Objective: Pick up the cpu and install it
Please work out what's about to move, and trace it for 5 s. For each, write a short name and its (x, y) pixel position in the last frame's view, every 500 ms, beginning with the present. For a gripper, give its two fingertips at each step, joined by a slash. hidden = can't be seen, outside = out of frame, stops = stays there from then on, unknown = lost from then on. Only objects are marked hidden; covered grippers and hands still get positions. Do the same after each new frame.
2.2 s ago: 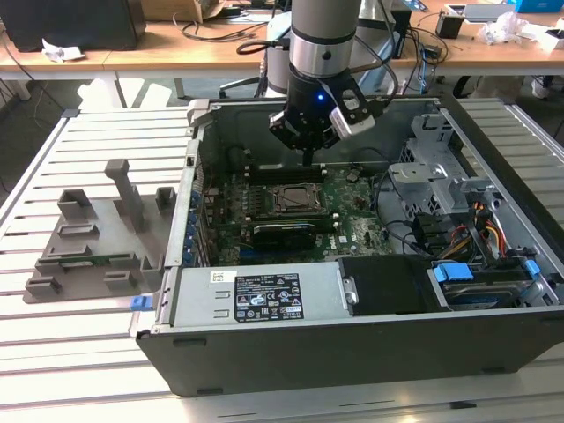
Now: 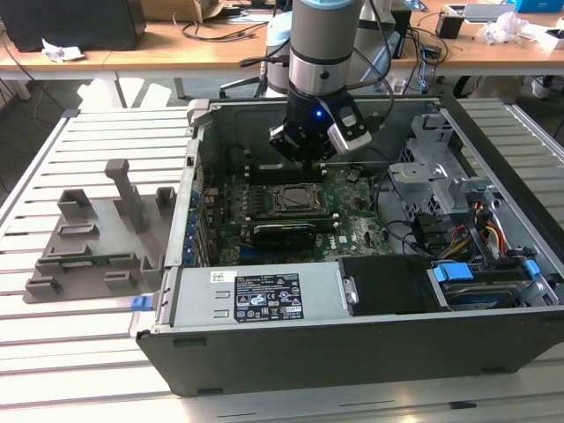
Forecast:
gripper: (309, 175)/(309, 175) (309, 177)/(309, 177) (309, 179)/(309, 179) (309, 182)/(309, 182) (310, 185)/(309, 185) (310, 191)/(310, 191) (313, 193)/(313, 193) (314, 197)/(314, 197) (315, 200)/(314, 200) (315, 203)/(315, 203) (316, 206)/(315, 206)

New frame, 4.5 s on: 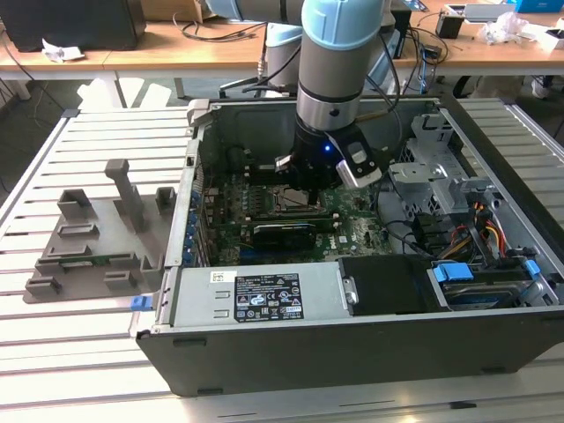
metal CPU socket lever: (293, 201) (293, 201) (293, 203) (293, 206) (292, 209) (292, 210) stops
gripper: (315, 203)/(315, 203) (316, 206)/(315, 206) (314, 207)/(314, 207) (309, 207)/(308, 207) (303, 207)/(302, 207) (294, 210)/(294, 210) (290, 212)/(290, 212) (283, 213)/(283, 213) (279, 213)/(279, 213) (275, 215)/(275, 215) (274, 213)/(273, 213)

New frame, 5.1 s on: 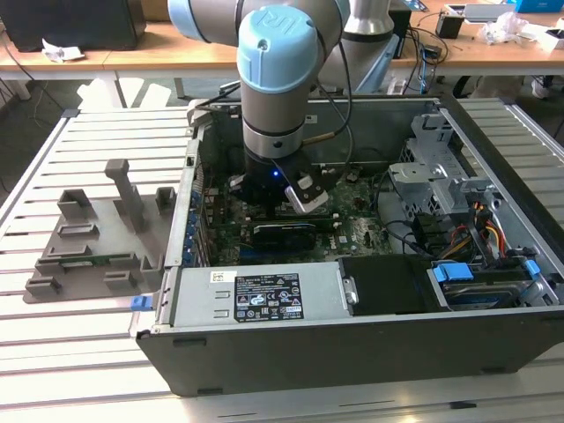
gripper: (274, 213)/(273, 213) (273, 212)/(273, 212) (273, 210)/(272, 210) (274, 208)/(274, 208) (275, 200)/(275, 200) (276, 188)/(276, 188) (276, 188)/(276, 188) (281, 191)/(281, 191) (292, 191)/(292, 191) (301, 191)/(301, 191) (307, 187)/(307, 187)

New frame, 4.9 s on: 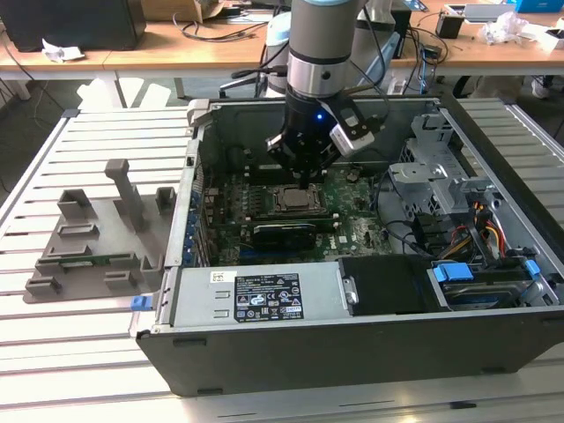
gripper: (307, 188)/(306, 188) (307, 187)/(307, 187) (309, 187)/(308, 187) (318, 186)/(318, 186) (321, 185)/(321, 185) (321, 184)/(321, 184) (322, 184)/(321, 184) (322, 182)/(322, 182) (323, 178)/(322, 178) (324, 173)/(323, 173) (324, 168)/(324, 168)

